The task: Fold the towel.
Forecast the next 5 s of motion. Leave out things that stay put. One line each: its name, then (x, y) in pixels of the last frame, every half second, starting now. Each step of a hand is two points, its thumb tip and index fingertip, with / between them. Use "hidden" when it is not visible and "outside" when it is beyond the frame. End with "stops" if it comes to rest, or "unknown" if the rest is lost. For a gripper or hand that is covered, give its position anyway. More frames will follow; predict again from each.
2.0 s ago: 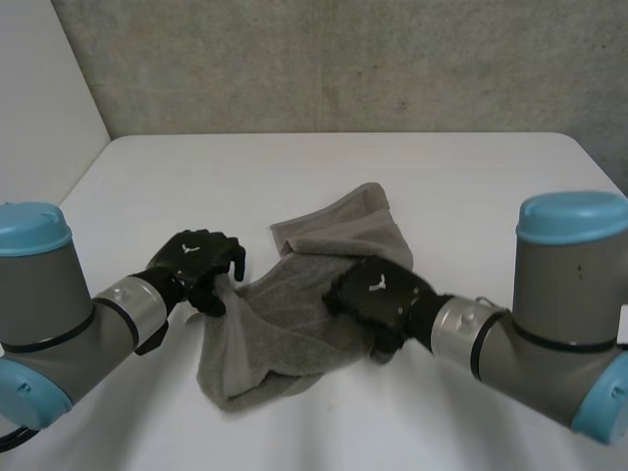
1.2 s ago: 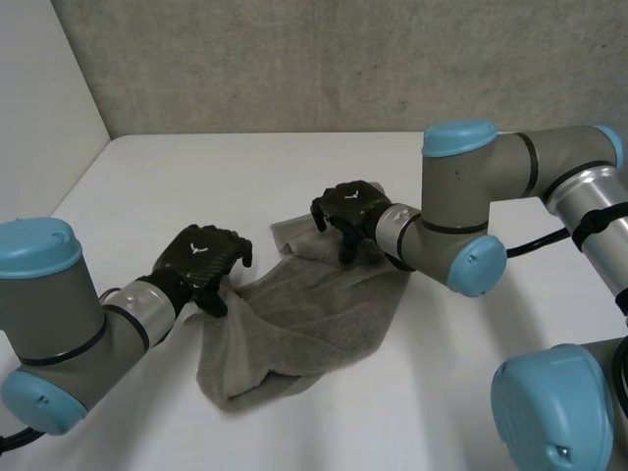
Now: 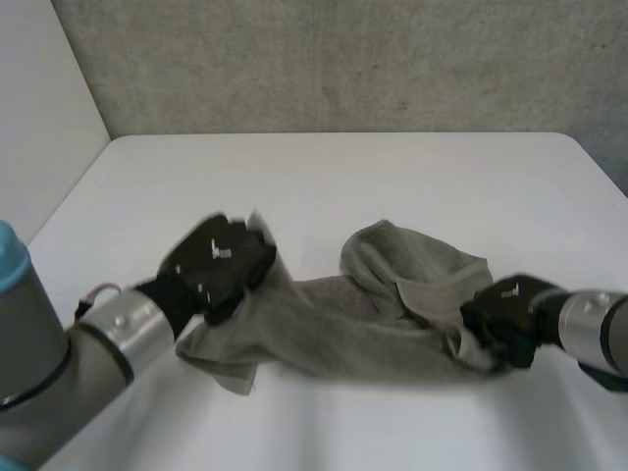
gray towel: (345, 314) (361, 334) (360, 334) (359, 335) (368, 335) (362, 295) (343, 211) (363, 238) (339, 107) (327, 150) (351, 245)
left hand: (235, 302)/(260, 275) (234, 348)/(283, 290) (214, 330)/(246, 260) (220, 342)/(254, 285) (226, 343)/(247, 313) (220, 264)/(233, 244) (170, 140)/(188, 112) (110, 143)/(128, 116) (132, 56)/(143, 37) (164, 172)/(177, 150) (161, 302)/(179, 277)
right hand: (500, 359)/(473, 332) (490, 297)/(427, 232) (396, 320)/(377, 300) (450, 277)/(418, 250) (529, 267)/(491, 239) (565, 200)/(535, 174) (599, 92)/(579, 65) (626, 98)/(611, 73) (590, 36)/(574, 21) (530, 158)/(509, 140) (577, 272)/(553, 250)

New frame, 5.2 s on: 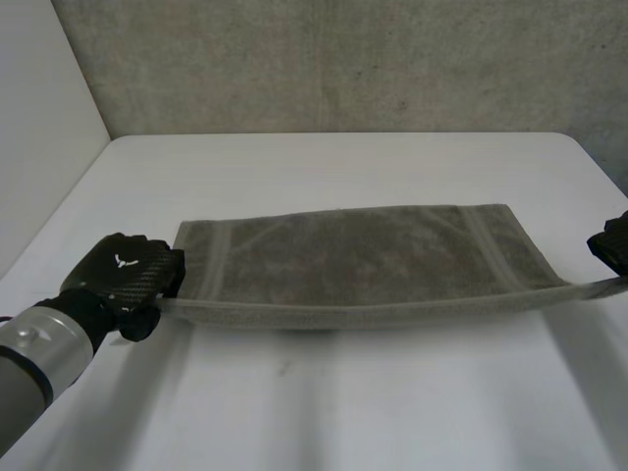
gray towel: (367, 266) (361, 257) (357, 252) (356, 252) (355, 251) (371, 254) (397, 257) (423, 261) (419, 263) (395, 263) (370, 262)
left hand: (147, 322)/(169, 296) (172, 262)/(188, 239) (187, 229)/(202, 198) (187, 237)/(206, 182) (187, 245)/(210, 166) (188, 253)/(212, 164) (190, 262)/(212, 172) (191, 270)/(213, 180) (193, 276)/(214, 185) (194, 281)/(216, 190) (197, 278)/(220, 186)
right hand: (626, 283)/(604, 261) (558, 230)/(539, 211) (520, 209)/(502, 183) (531, 233)/(507, 189) (542, 256)/(511, 196) (550, 246)/(519, 187) (555, 213)/(529, 167) (561, 180)/(540, 148) (536, 211)/(512, 175) (489, 284)/(459, 232) (408, 310)/(374, 261)

